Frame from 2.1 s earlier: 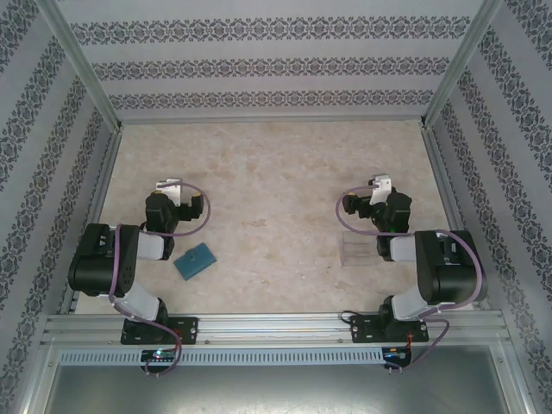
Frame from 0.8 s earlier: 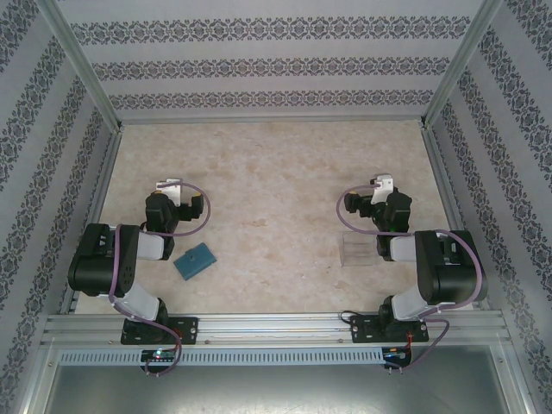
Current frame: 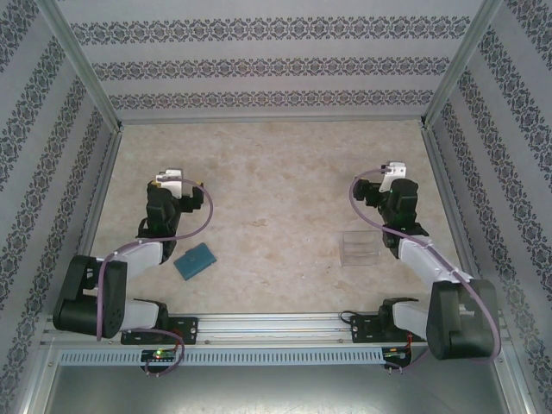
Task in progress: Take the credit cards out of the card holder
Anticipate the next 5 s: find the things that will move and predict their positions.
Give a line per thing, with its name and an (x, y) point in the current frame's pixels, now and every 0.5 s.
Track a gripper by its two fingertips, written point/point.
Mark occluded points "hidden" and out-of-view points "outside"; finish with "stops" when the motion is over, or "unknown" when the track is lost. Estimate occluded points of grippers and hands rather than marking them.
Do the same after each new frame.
clear acrylic card stand: (360, 248) (360, 248) (360, 248) (359, 248) (359, 248) (355, 247) (347, 246) (338, 243) (327, 231) (304, 213) (281, 196)
robot's left gripper: (164, 181)/(195, 182) (206, 167)/(234, 168) (242, 202)/(266, 202) (240, 204)/(264, 204) (240, 203)/(264, 203) (240, 203)/(264, 202) (240, 202)/(265, 201) (240, 200)/(265, 200) (236, 207)/(261, 206) (231, 205)/(256, 204) (224, 206)/(248, 205)
robot's right gripper: (361, 177)/(389, 179) (363, 193)/(382, 199) (376, 221)/(388, 227) (375, 230)/(384, 234) (375, 233)/(381, 236) (369, 236)/(375, 239) (363, 241)/(368, 243) (360, 242)/(361, 242) (348, 226)/(348, 226) (322, 205)/(322, 205) (295, 186)/(295, 186)

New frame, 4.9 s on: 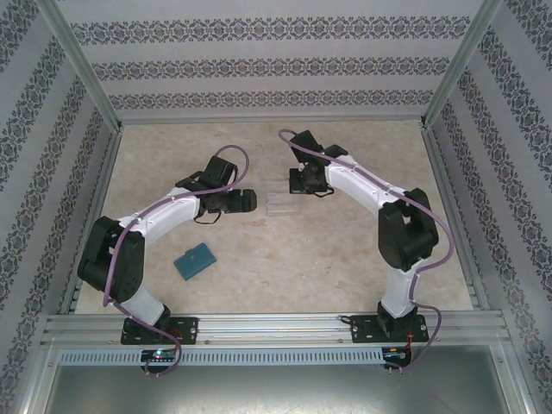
teal card holder: (195, 261) (195, 261) (195, 261) (195, 261) (195, 261) (202, 260) (236, 253) (267, 249) stops
clear acrylic card stand: (283, 198) (272, 190) stops
robot's left gripper: (226, 204)/(251, 203) (218, 213)/(243, 211) (211, 218)/(237, 217) (194, 231)/(222, 226) (176, 250)/(206, 238) (189, 256)/(216, 246) (233, 244)/(257, 241) (255, 236)/(277, 236) (246, 266)/(257, 264) (256, 266)/(262, 264) (254, 257)/(258, 256)
robot's right gripper: (300, 189)/(301, 189) (284, 178)/(285, 178) (283, 178)/(284, 178) (280, 176)/(288, 175) (281, 167)/(291, 166) (281, 175)/(292, 175) (292, 185)/(303, 184) (308, 197)/(318, 198) (280, 225)/(290, 225) (271, 235)/(280, 235) (273, 250)/(282, 250)

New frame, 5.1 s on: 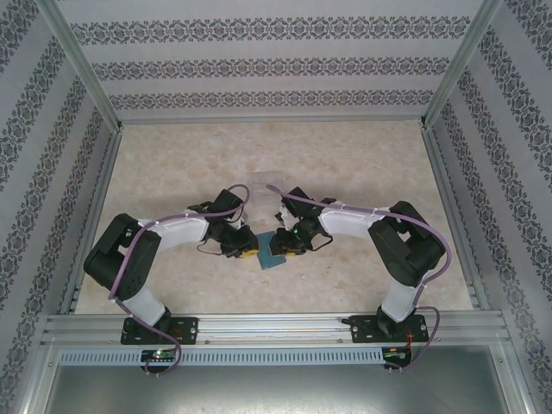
robot's left gripper: (254, 253)/(258, 251) (251, 248)/(255, 247) (251, 256)/(255, 255) (252, 244)/(256, 243) (256, 233)/(260, 232) (261, 236)/(261, 236) (258, 233)/(258, 233) stops
robot's right gripper: (273, 254)/(282, 255) (273, 255)/(283, 254) (272, 246)/(283, 246) (269, 244)/(279, 243) (274, 242)/(282, 235) (272, 245)/(274, 234) (272, 252)/(271, 242) (270, 253)/(269, 241) (269, 253)/(268, 243) (269, 250)/(268, 246) (268, 247)/(268, 245)

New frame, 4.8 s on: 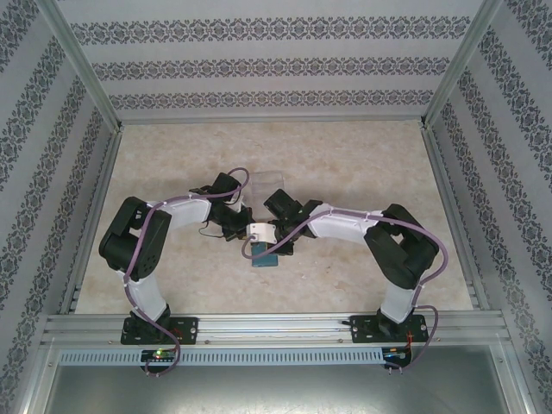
robot's left gripper: (257, 235)/(257, 235) (255, 235)/(255, 235) (255, 233)/(256, 233) (245, 216)/(251, 215) (233, 220)/(239, 218) (231, 222)/(238, 220) (235, 222)/(243, 220) (246, 224)/(258, 223) (251, 237)/(268, 238) (248, 243)/(271, 244) (248, 242)/(269, 244)
robot's right gripper: (268, 248)/(268, 246) (268, 243)/(268, 242) (266, 243)/(268, 233) (269, 234)/(279, 229) (260, 237)/(277, 235) (265, 244)/(282, 243) (275, 244)/(281, 243) (286, 247)/(288, 247) stops

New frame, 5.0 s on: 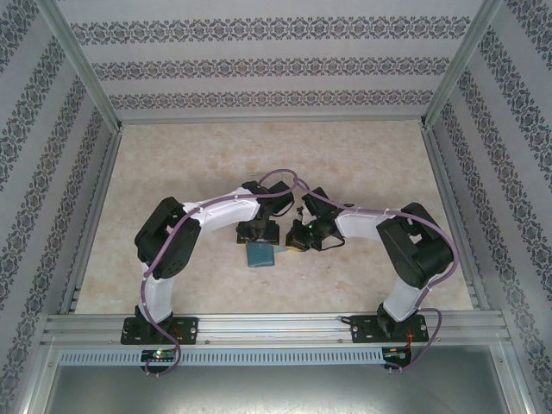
teal card holder: (260, 249) (260, 249) (260, 249) (255, 250) (249, 251) (253, 247) (260, 243) (269, 240) (273, 239) (272, 240) (271, 244)
robot's left gripper: (248, 242)/(269, 244) (246, 239)/(265, 240) (245, 235)/(257, 236) (234, 240)/(243, 241) (218, 252)/(226, 252) (220, 254)/(227, 254) (237, 244)/(244, 244) (243, 238)/(250, 238) (249, 228)/(256, 227) (249, 234)/(251, 234) (238, 248)/(248, 248)
robot's right gripper: (286, 246)/(287, 246) (286, 246)/(287, 246) (286, 246)/(287, 246) (286, 246)/(286, 246) (286, 246)/(286, 246) (286, 245)/(287, 245) (302, 238)/(302, 238) (304, 237)/(310, 239) (295, 222)/(303, 224) (286, 233)/(291, 235) (286, 238)/(291, 239)

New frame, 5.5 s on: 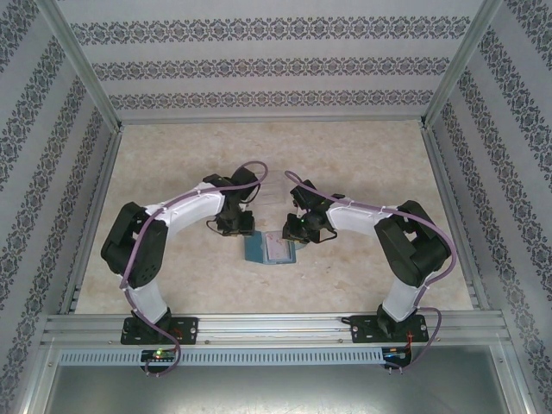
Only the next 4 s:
robot's left gripper: (237, 235)/(248, 235) (254, 227)/(258, 226) (257, 252)/(259, 251) (256, 252)/(258, 252) (263, 243)/(266, 242) (267, 240)/(270, 239) stops

